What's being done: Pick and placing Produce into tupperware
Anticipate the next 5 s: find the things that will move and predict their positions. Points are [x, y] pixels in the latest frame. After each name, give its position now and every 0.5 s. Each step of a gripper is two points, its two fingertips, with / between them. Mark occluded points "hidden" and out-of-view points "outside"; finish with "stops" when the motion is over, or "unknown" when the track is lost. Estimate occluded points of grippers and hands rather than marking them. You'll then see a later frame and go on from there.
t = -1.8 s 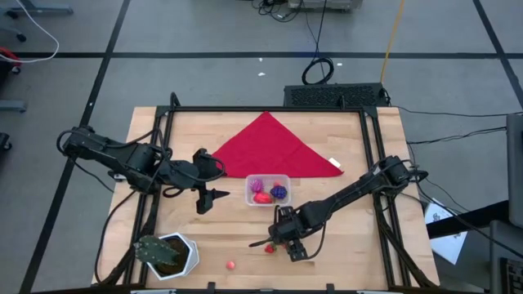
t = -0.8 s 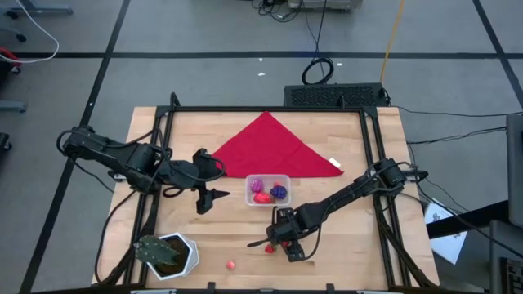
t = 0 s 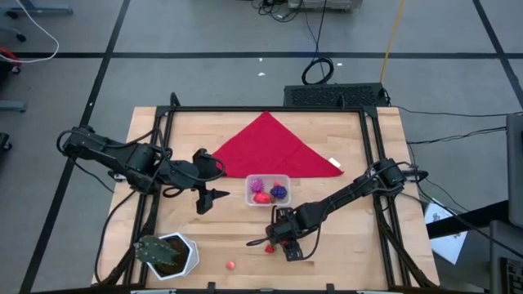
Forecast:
red strawberry: [285, 243] hidden hidden hidden hidden [271, 189] [269, 189] [269, 189] [269, 189] [269, 189] hidden
robot's right gripper: [284, 248]/[282, 236] [284, 246]/[283, 238] [286, 245]/[284, 237] [275, 225]/[273, 216] [268, 197]/[268, 189] [271, 194]/[271, 186] [270, 194]/[270, 187] [268, 194]/[268, 186] [267, 194]/[267, 186] [266, 195]/[266, 185] [264, 208]/[261, 197]

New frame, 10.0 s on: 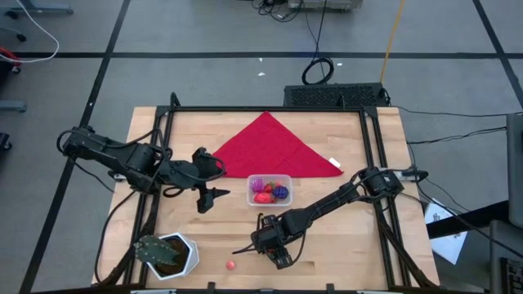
robot's right gripper: [272, 255]/[268, 243] [272, 255]/[268, 244] [271, 253]/[268, 245] [270, 251]/[268, 243] [272, 230]/[269, 221] [270, 195]/[269, 186] [274, 195]/[273, 187] stops

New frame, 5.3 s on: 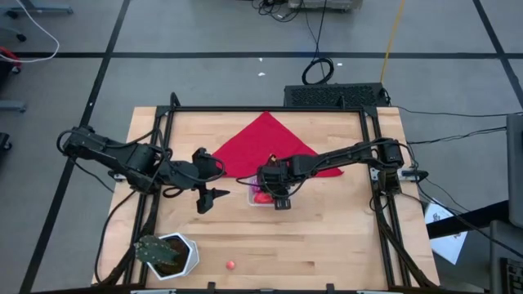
robot's left gripper: [227, 174]/[230, 192] [227, 174]/[230, 192] [227, 174]/[230, 192] [226, 180]/[228, 199] [233, 198]/[231, 218] [242, 200]/[238, 219] [233, 195]/[226, 213] [232, 187]/[224, 204] [236, 188]/[229, 204] [231, 199]/[220, 213] [227, 217]/[210, 226]
robot's right gripper: [273, 194]/[272, 186] [273, 195]/[272, 184] [271, 193]/[271, 182] [275, 218]/[272, 204] [281, 229]/[276, 215] [280, 226]/[275, 212] [282, 218]/[278, 204] [277, 214]/[273, 199] stops

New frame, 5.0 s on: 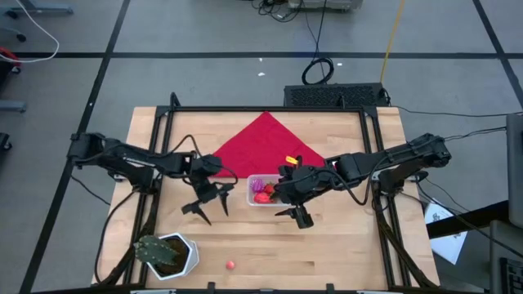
robot's left gripper: [227, 217]/[210, 226] [229, 226]/[213, 232] [230, 235]/[214, 239] [235, 243]/[218, 247] [231, 252]/[214, 253] [237, 252]/[220, 254] [235, 260]/[218, 260] [235, 264]/[218, 265] [235, 265]/[218, 266] [238, 268]/[221, 268] [239, 273]/[221, 274]

